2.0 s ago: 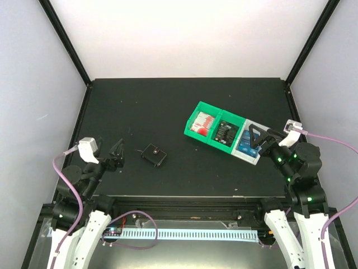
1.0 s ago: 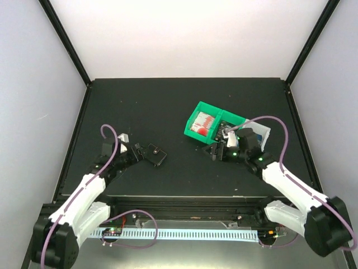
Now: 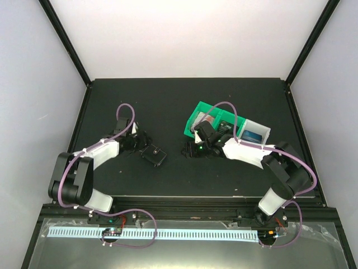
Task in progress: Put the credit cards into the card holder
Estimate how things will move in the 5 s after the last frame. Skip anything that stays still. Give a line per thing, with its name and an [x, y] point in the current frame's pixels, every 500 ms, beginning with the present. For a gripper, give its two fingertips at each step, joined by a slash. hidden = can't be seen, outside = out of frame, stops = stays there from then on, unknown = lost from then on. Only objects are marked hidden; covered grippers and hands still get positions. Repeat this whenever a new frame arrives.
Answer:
black card holder: [154, 155] [163, 160] [170, 168] [170, 168] [171, 169] [172, 167] stops
left gripper: [149, 138]/[151, 143] [159, 146]/[156, 151] [163, 152]/[160, 157] [161, 157]/[159, 162] [160, 162]/[158, 166] [160, 162]/[158, 166] [162, 159]/[160, 164] [162, 159]/[161, 163] [162, 159]/[161, 163] [163, 158]/[162, 162] [165, 157]/[164, 161]
right gripper: [182, 149]/[182, 154] [187, 153]/[187, 158] [184, 165]/[186, 172] [176, 166]/[179, 173] [167, 166]/[172, 174] [169, 162]/[174, 169] [171, 160]/[176, 165] [172, 158]/[176, 163] [171, 157]/[174, 162] [172, 158]/[175, 162] [174, 160]/[176, 164]

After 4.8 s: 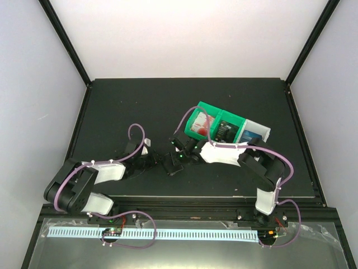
black card holder: [172, 164] [173, 165] [171, 165] [171, 166] [171, 166] [171, 166] [171, 166] [171, 166] [171, 164] [177, 160] [179, 161]
left gripper: [164, 157]/[163, 161] [167, 156]/[166, 160] [164, 161]/[163, 165] [163, 166]/[161, 169] [163, 166]/[161, 169] [163, 166]/[161, 169] [163, 166]/[162, 169] [163, 164]/[162, 167] [164, 161]/[163, 165] [164, 156]/[163, 159] [167, 158]/[167, 160]

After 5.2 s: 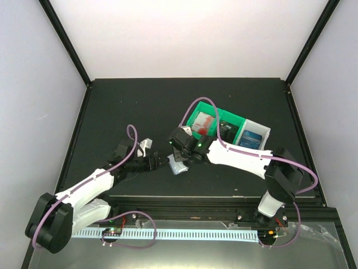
black card holder: [179, 162] [181, 162] [183, 161] [185, 161] stops
left gripper: [169, 159]/[168, 161] [166, 163]/[165, 165] [172, 160]/[171, 163] [176, 159]/[176, 161] [180, 158]/[179, 160] [185, 158]/[184, 160] stops
right gripper: [176, 157]/[179, 161] [184, 159]/[187, 163] [191, 157]/[193, 161] [194, 160]/[197, 165] [196, 163]/[199, 167] [196, 163]/[199, 167] [199, 162]/[201, 167] [198, 162]/[200, 168] [190, 166]/[193, 172] stops

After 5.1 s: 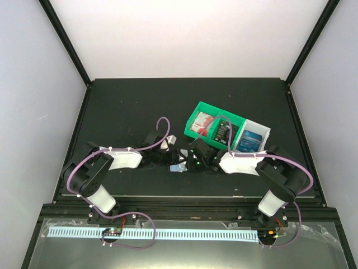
left gripper: [187, 158]/[186, 160] [191, 158]/[190, 161] [195, 158]/[194, 161] [199, 159]/[198, 162] [200, 160]/[200, 163] [196, 159]/[195, 162] [187, 149]/[187, 155] [180, 139]/[180, 147] [184, 136]/[184, 144] [187, 134]/[186, 142] [190, 135]/[188, 140]
right gripper: [189, 165]/[191, 171] [195, 165]/[197, 171] [202, 163]/[204, 169] [203, 163]/[205, 169] [207, 159]/[209, 164] [205, 134]/[208, 141] [201, 128]/[205, 133] [197, 126]/[202, 130] [196, 128]/[201, 131] stops

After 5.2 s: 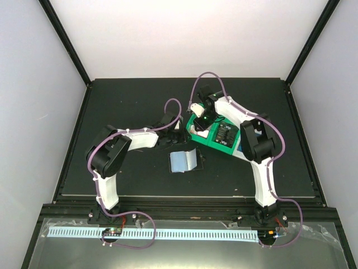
left gripper: [191, 135]/[189, 140] [191, 135]/[189, 140] [188, 135]/[187, 141] [182, 136]/[181, 144] [179, 137]/[178, 145] stops
right gripper: [195, 128]/[200, 131] [194, 131]/[199, 134] [191, 133]/[196, 137] [189, 134]/[194, 138] [189, 134]/[194, 138] [191, 134]/[195, 138] stops

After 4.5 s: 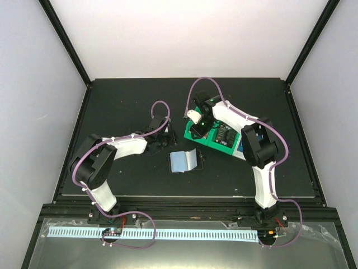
red and white credit card: [201, 127] [201, 127] [201, 127] [201, 127] [201, 127] [201, 127] [201, 128] [200, 128] [199, 128] [197, 118] [185, 135]
right gripper: [191, 135]/[196, 139] [192, 134]/[197, 138] [191, 136]/[196, 140] [192, 135]/[197, 139] [193, 134]/[197, 138] [193, 134]/[198, 138] [194, 133]/[199, 137] [194, 132]/[199, 136] [196, 129]/[201, 134] [198, 117]/[202, 124] [189, 131]/[191, 136]

